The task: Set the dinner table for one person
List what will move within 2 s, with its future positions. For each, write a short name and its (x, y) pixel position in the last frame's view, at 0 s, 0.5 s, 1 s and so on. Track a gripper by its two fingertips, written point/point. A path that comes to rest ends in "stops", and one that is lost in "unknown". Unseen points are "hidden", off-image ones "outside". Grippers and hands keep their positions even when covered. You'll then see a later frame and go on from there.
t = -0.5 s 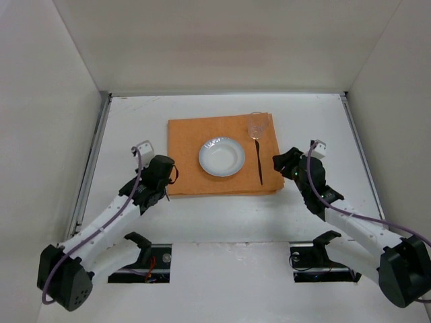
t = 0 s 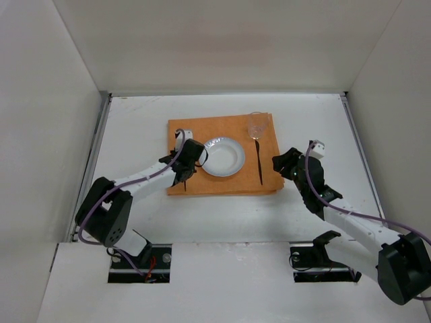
robot's left gripper: (183, 166)/(186, 166) (188, 166)/(190, 166) (187, 166)/(190, 166) (183, 164)/(192, 164) (154, 168)/(163, 163)

